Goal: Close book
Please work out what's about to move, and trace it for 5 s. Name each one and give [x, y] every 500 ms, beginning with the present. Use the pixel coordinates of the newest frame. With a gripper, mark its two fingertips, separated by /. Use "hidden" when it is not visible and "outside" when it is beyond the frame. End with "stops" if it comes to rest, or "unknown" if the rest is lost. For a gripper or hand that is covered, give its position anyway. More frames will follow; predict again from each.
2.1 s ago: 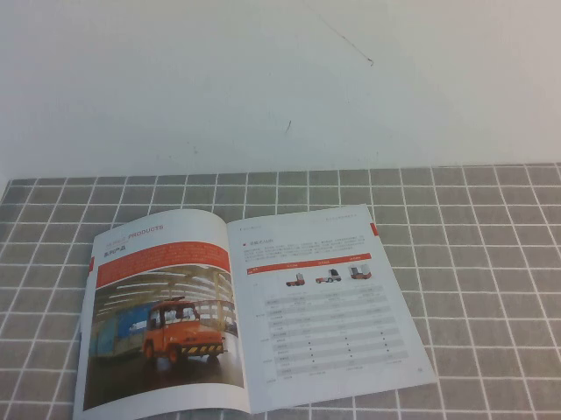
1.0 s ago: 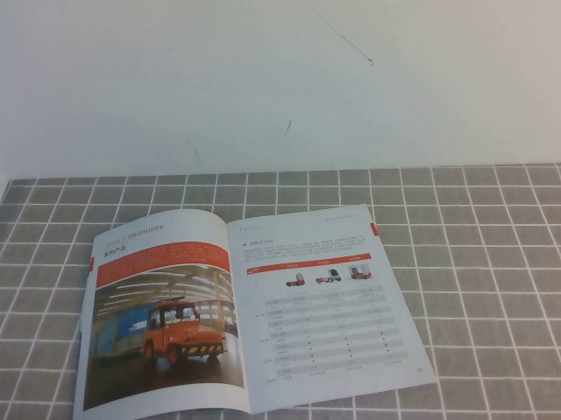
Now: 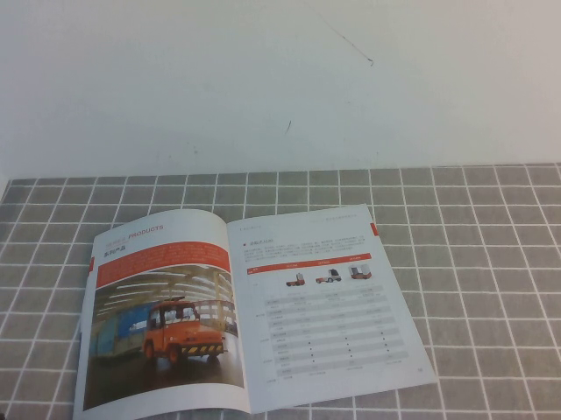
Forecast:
white vehicle brochure book: [251, 312] [251, 312] [251, 312] [251, 312] [251, 312] [251, 312] [250, 311] [249, 311] [249, 311] [282, 295] [311, 291]
left gripper: outside outside outside outside outside [110, 311]/[107, 328] [117, 323]/[114, 338] [99, 321]/[98, 336] [102, 324]/[101, 338] [174, 283]/[172, 297] [215, 225]/[215, 239]
right gripper: outside outside outside outside outside [433, 277]/[441, 291] [389, 336]/[399, 350] [388, 337]/[397, 351] [387, 338]/[396, 352] [383, 336]/[393, 350] [397, 327]/[406, 342]

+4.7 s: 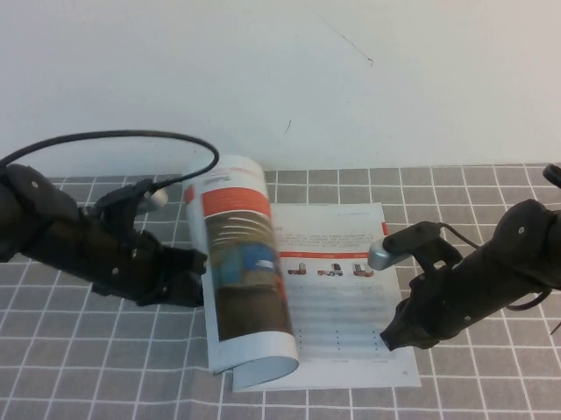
white vehicle brochure book: [297, 287] [321, 293] stops
left gripper: [207, 256]/[205, 270] [221, 205]/[221, 218] outside outside outside [18, 381]/[31, 388] [21, 389]/[33, 395] outside outside outside outside
right gripper: [381, 335]/[390, 349] [408, 321]/[416, 338] outside outside outside outside outside outside outside outside outside

